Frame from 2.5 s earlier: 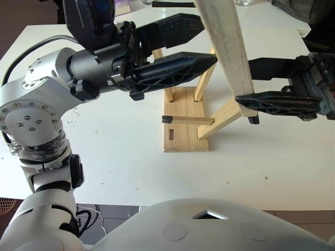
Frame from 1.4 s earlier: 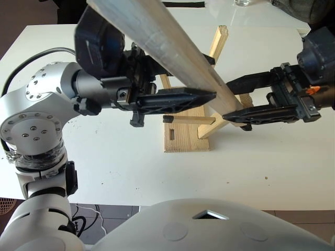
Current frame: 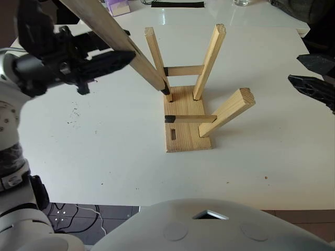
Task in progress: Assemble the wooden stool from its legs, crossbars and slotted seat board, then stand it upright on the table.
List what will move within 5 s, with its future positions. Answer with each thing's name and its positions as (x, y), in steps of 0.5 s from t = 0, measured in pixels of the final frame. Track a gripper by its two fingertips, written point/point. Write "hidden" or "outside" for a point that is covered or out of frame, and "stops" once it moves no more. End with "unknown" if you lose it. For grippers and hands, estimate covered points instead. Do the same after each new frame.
wooden stool leg: (116, 36) (140, 97) (145, 111) (150, 115) (147, 121) (145, 116) (143, 110) (144, 107) (153, 108) (172, 100) (177, 94)
wooden stool frame with slotted seat: (195, 97) (195, 97) (195, 97) (195, 97) (198, 98) (199, 100) (193, 99) (191, 99) (196, 100) (206, 85) (207, 78)
left gripper: (136, 54)/(130, 33) (154, 113)/(151, 95) (159, 126)/(156, 108) (163, 128)/(160, 111) (160, 133)/(159, 116) (157, 129)/(157, 112) (154, 124)/(155, 108) (155, 121)/(157, 106) (162, 122)/(164, 108) (180, 113)/(178, 99) (186, 106)/(182, 93)
right gripper: (288, 77)/(296, 58) (276, 92)/(287, 72) (272, 92)/(283, 73) (270, 89)/(280, 70) (268, 89)/(278, 69) (263, 92)/(273, 71) (261, 94)/(272, 74) (256, 96)/(267, 76) (252, 96)/(263, 76) (271, 7)/(293, 2) (212, 20)/(235, 7)

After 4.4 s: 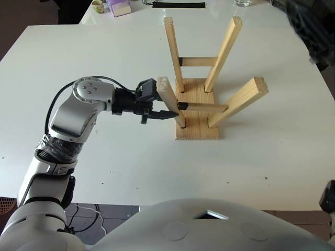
wooden stool leg: (171, 101) (177, 94) (178, 93) (177, 91) (170, 89) (175, 91) (176, 92) (176, 92) (181, 95) (187, 100) (201, 111)
wooden stool frame with slotted seat: (205, 87) (207, 78) (208, 77) (207, 77) (199, 75) (203, 76) (205, 76) (205, 77) (210, 80) (205, 81) (205, 85)
left gripper: (179, 115)/(177, 100) (186, 106)/(182, 93) (186, 105)/(183, 92) (185, 104)/(182, 91) (178, 102)/(175, 89) (183, 104)/(180, 90) (184, 104)/(181, 91) (184, 104)/(181, 92) (188, 108)/(186, 95) (191, 115)/(187, 98) (194, 124)/(191, 103)
right gripper: (287, 3)/(309, 0) (207, 23)/(229, 8) (232, 10)/(259, 4) (250, 5)/(280, 4) (240, 33)/(268, 26) (243, 50)/(271, 42) (241, 59)/(270, 52) (233, 59)/(262, 54) outside (245, 60)/(274, 56) (252, 85)/(277, 74)

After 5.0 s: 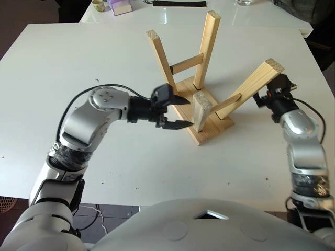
wooden stool leg: (201, 111) (207, 113) (217, 101) (220, 98) (225, 110) (230, 122) (233, 127) (236, 102) (225, 90) (217, 96) (217, 100)
wooden stool frame with slotted seat: (205, 85) (205, 85) (191, 81) (192, 79) (190, 90) (189, 101) (190, 105) (190, 104) (188, 109) (184, 117) (183, 120)
left gripper: (194, 124)/(191, 103) (194, 122)/(190, 103) (210, 139)/(207, 118) (148, 106)/(138, 92) (148, 117)/(138, 102) (148, 128)/(138, 112) (149, 133)/(136, 117) (144, 138)/(136, 121) (138, 142)/(133, 124) (131, 147)/(129, 126) (129, 154)/(127, 136)
right gripper: (252, 85)/(277, 74) (228, 141)/(238, 124) (217, 122)/(227, 105) (232, 116)/(244, 101) (228, 124)/(241, 109) (224, 132)/(238, 117) (226, 142)/(241, 128) (232, 142)/(244, 125) (238, 140)/(249, 119) (239, 147)/(246, 123) (238, 160)/(245, 134)

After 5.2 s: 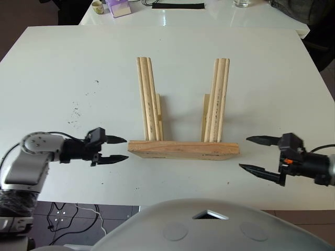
wooden stool leg: (217, 100) (219, 100) (220, 100) (225, 95) (233, 85) hidden hidden (232, 144) (231, 140) stops
wooden stool frame with slotted seat: (183, 121) (185, 121) (186, 120) (190, 118) (196, 111) (212, 81) (224, 94) (209, 101) stops
left gripper: (129, 157)/(127, 141) (139, 158)/(136, 142) (149, 159)/(145, 143) (150, 154)/(146, 141) (146, 147)/(142, 135) (134, 118)/(131, 102) (123, 120)/(120, 111) (136, 111)/(134, 115) (139, 84)/(137, 88) (120, 60)/(111, 60) (112, 66)/(95, 60)
right gripper: (239, 164)/(246, 139) (227, 165)/(234, 142) (215, 166)/(222, 146) (215, 158)/(224, 145) (219, 155)/(229, 143) (248, 133)/(256, 123) outside (279, 88)/(278, 96) (284, 68)/(283, 74) (311, 48)/(312, 53) (301, 79)/(311, 79)

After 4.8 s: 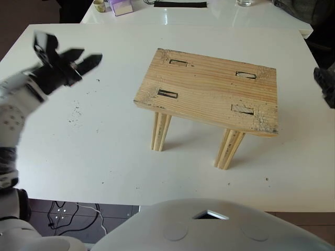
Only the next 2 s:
left gripper: (102, 55)/(84, 50) (127, 81)/(111, 76) (143, 95)/(128, 90) (141, 90)/(126, 86) (138, 86)/(121, 86)
right gripper: (315, 68)/(322, 70) (280, 95)/(293, 93) (254, 106)/(272, 103) (246, 97)/(263, 94) (243, 93)/(261, 90)

